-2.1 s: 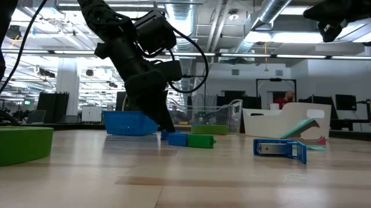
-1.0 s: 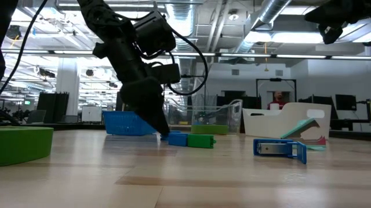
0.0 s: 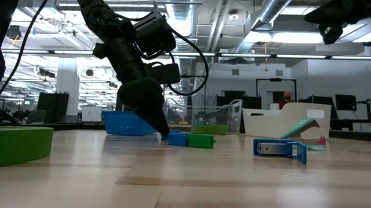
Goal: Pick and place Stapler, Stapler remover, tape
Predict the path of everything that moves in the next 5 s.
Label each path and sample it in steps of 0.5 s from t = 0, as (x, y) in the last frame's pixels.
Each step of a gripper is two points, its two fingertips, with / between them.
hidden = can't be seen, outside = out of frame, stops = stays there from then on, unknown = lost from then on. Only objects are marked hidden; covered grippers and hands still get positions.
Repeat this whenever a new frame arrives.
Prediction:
small blue stapler: (170, 135) (172, 117) (174, 99) (168, 85) (151, 79) (141, 96) (136, 107) (136, 107) hidden hidden hidden
robot's left gripper: (168, 135)/(168, 136) (180, 93)/(181, 92) (177, 84)/(179, 82) (163, 89)/(164, 89) (148, 80)/(150, 79) (139, 96)/(140, 96) (132, 106)/(134, 106) (134, 105)/(137, 105) (143, 98)/(148, 95) (166, 71)/(169, 64) (180, 38)/(182, 25)

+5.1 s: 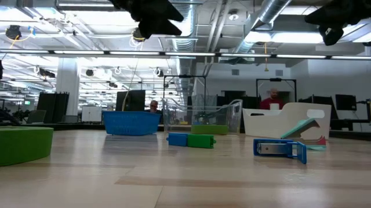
small blue stapler: (178, 139) (178, 139) (178, 139) (178, 139) (178, 139) (178, 139) (179, 139) (182, 137) (187, 118) (184, 75) (153, 93)
small green stapler: (201, 141) (201, 141) (201, 141) (201, 141) (201, 141) (201, 141) (201, 141) (203, 141) (209, 142) stops
robot's left gripper: (182, 33)/(182, 20) (181, 14)/outside (190, 61)/(183, 48) (187, 79)/(175, 66) (188, 85)/(175, 79) (191, 123)/(174, 126) (186, 138)/(175, 143) (183, 139)/(178, 141) (188, 118)/(185, 119) (186, 74)/(186, 74) (153, 89)/(153, 89)

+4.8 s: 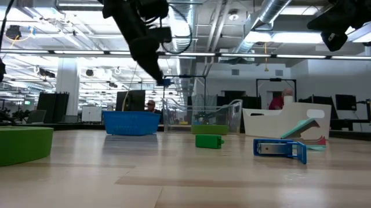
small blue stapler: (164, 83) (136, 107) hidden hidden hidden hidden hidden hidden hidden hidden hidden
robot's left gripper: (162, 83)/(162, 83) (135, 106)/(137, 106) (132, 108)/(136, 109) (147, 104)/(148, 99) (193, 59)/(189, 52) (211, 20)/(209, 3) (225, 29)/(217, 10) (228, 88)/(215, 79) (221, 126)/(207, 124) (206, 141)/(193, 141) (207, 140)/(195, 140)

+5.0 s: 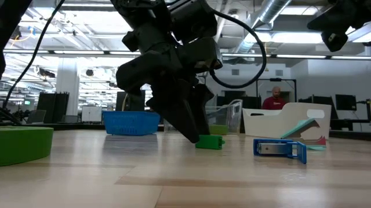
small green stapler: (209, 142) (214, 142) (227, 90) (198, 93) (170, 95) (141, 98) (137, 107) hidden hidden hidden hidden
robot's left gripper: (207, 140)/(195, 140) (208, 138)/(202, 138) (219, 91)/(216, 90) (196, 72)/(195, 70) (164, 69)/(164, 69) (138, 96)/(140, 96) (134, 105)/(136, 105) (136, 104)/(141, 104) (146, 102)/(150, 96) (173, 75)/(171, 63) (182, 60)/(181, 47)
robot's right gripper: (308, 28)/(308, 28) (308, 28)/(308, 28) (308, 28)/(308, 28) (308, 29)/(308, 29) (309, 30)/(309, 30) (309, 30)/(309, 30) (309, 30)/(309, 30) (309, 30)/(309, 30) (309, 30)/(309, 30) (308, 29)/(308, 29) (299, 16)/(299, 16)

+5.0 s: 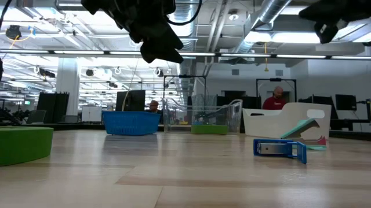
robot's left gripper: (182, 60)/(181, 47) (183, 60)/(182, 47) (183, 60)/(182, 47) (183, 49)/(181, 35) (181, 40)/(180, 25) (180, 41)/(179, 26) (179, 42)/(178, 28) stops
robot's right gripper: (299, 16)/(299, 16) (295, 29)/(295, 29) (306, 5)/(306, 5) outside (366, 12)/(366, 12) outside outside outside/(369, 117) outside outside outside

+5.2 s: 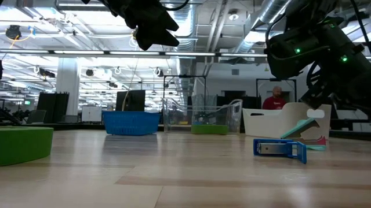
dark staple remover: hidden hidden hidden (312, 77) (295, 83) hidden hidden hidden hidden hidden hidden
robot's left gripper: (178, 44)/(177, 29) (178, 44)/(177, 29) (178, 43)/(177, 29) (179, 43)/(178, 29) (179, 43)/(178, 29) (179, 43)/(178, 29) (179, 43)/(178, 29) (179, 43)/(178, 29) (179, 43)/(178, 29) (178, 43)/(177, 29) (171, 11)/outside
robot's right gripper: outside outside (358, 92)/(356, 93) (305, 72)/(306, 74) (291, 83)/(293, 83) (291, 85)/(293, 85) (288, 85)/(296, 85) (285, 82)/(291, 83) (283, 71)/(287, 76) (290, 52)/(289, 62) (326, 63)/(318, 74)

